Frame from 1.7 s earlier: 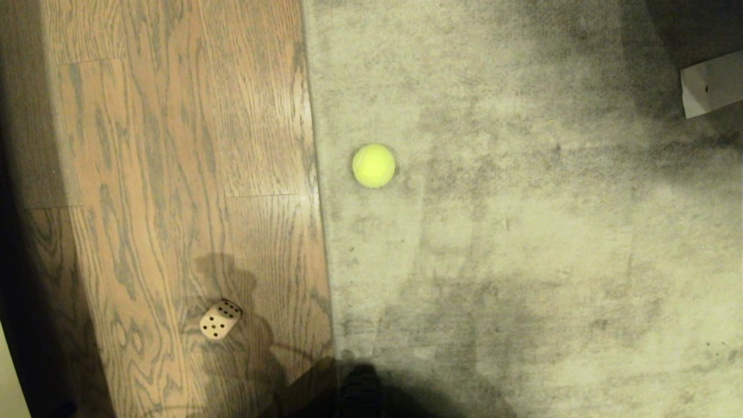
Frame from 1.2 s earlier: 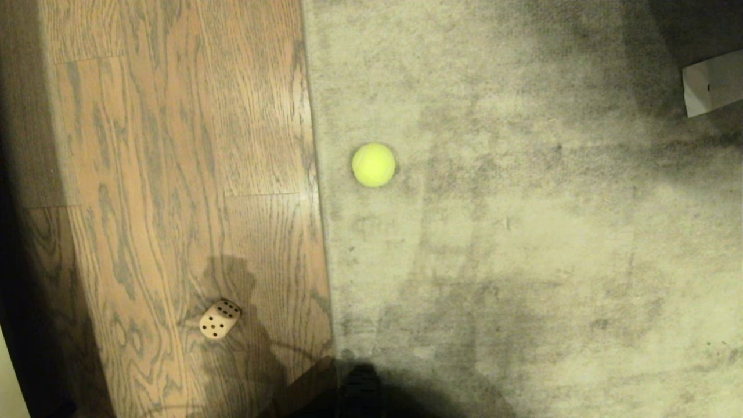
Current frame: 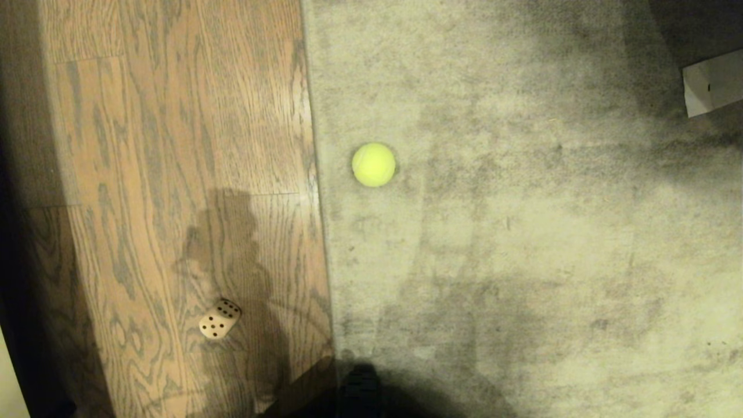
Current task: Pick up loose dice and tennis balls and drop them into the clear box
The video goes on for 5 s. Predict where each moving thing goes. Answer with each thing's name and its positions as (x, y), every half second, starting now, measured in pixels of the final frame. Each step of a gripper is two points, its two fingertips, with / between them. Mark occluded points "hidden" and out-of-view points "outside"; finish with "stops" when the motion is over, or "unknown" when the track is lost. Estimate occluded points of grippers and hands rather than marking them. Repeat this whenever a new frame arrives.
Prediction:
black gripper: outside outside (51, 242)/(48, 242) (79, 248)/(76, 248) (100, 257)/(96, 257) (84, 293)/(80, 292) (73, 344)/(69, 343) (72, 378)/(69, 377) (69, 381)/(65, 380) (83, 383)/(79, 382) (123, 383)/(120, 381)

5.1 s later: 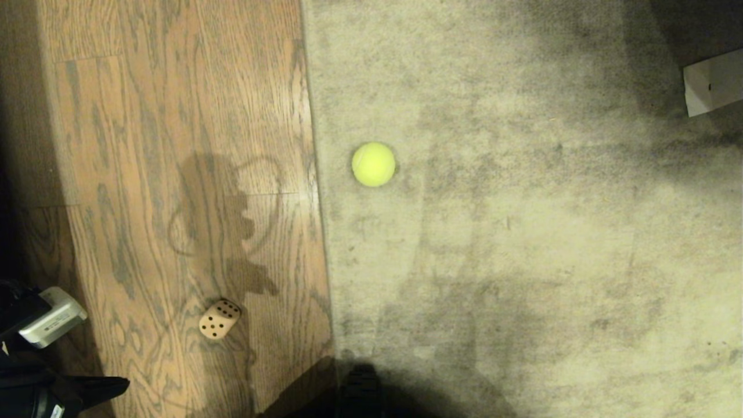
black gripper: (129, 383)/(125, 381) (182, 351)/(178, 349) (236, 326)/(222, 318) (289, 304)/(262, 288) (328, 268)/(286, 258) (376, 241)/(318, 236) (409, 227)/(342, 223) (430, 213)/(359, 209) (433, 199)/(363, 198) (423, 196)/(357, 195) (415, 189)/(351, 189)

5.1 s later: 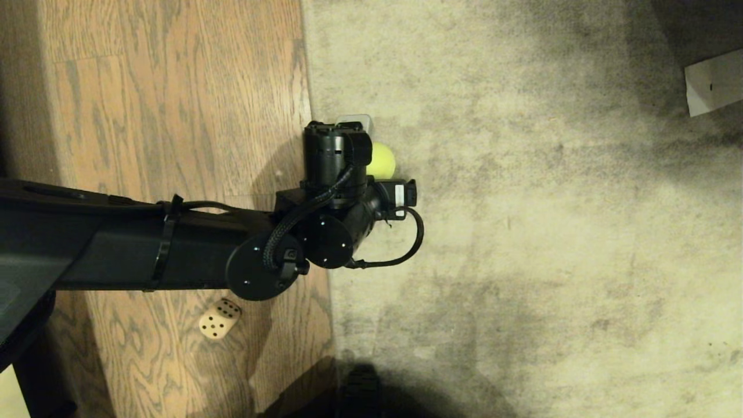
yellow tennis ball: (374, 165) (374, 165) (374, 165) (374, 165) (374, 165) (374, 165) (371, 163) (359, 152) (344, 138) (342, 153) (338, 167)
black gripper: (414, 186)/(351, 186) (416, 179)/(352, 179) (418, 171)/(354, 171) (419, 170)/(355, 170) (419, 169)/(355, 169) (414, 164)/(354, 165) (393, 163)/(351, 164) (382, 153)/(338, 154) (368, 140)/(322, 141) (366, 156)/(320, 155) (361, 170)/(316, 167)

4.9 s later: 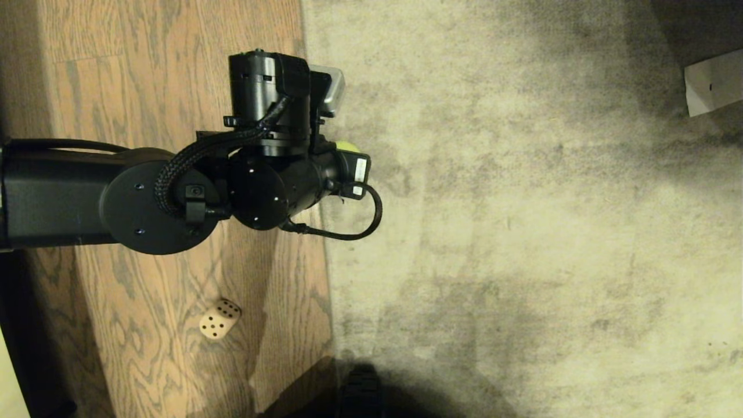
yellow tennis ball: (340, 166) (321, 170) (279, 168) (204, 158) (129, 147) hidden hidden hidden hidden hidden hidden
black gripper: (363, 170)/(318, 166) (346, 173)/(304, 170) (309, 171)/(270, 170) (242, 162)/(203, 161) (175, 152)/(137, 152) outside outside outside outside outside outside

